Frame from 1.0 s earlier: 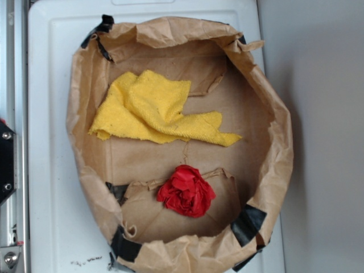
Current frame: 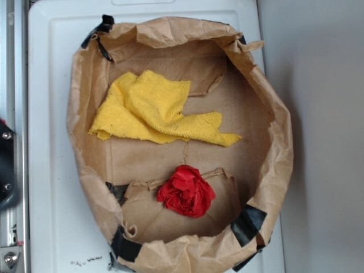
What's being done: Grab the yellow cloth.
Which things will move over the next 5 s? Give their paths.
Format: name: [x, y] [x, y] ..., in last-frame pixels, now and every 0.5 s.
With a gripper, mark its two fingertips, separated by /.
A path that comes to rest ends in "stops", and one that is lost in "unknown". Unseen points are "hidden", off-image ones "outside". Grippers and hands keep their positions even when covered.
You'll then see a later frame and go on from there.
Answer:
yellow cloth: [155, 112] [155, 112] [155, 112] [155, 112] [155, 112] [155, 112] [155, 112] [155, 112] [155, 113] [164, 113] [173, 111]
black robot gripper: outside outside outside outside [118, 46]/[149, 46] [126, 75]/[158, 78] [127, 98]/[160, 104] [117, 115]/[148, 121] [120, 115]/[135, 119] [139, 109]/[147, 111] [156, 103]/[164, 105]

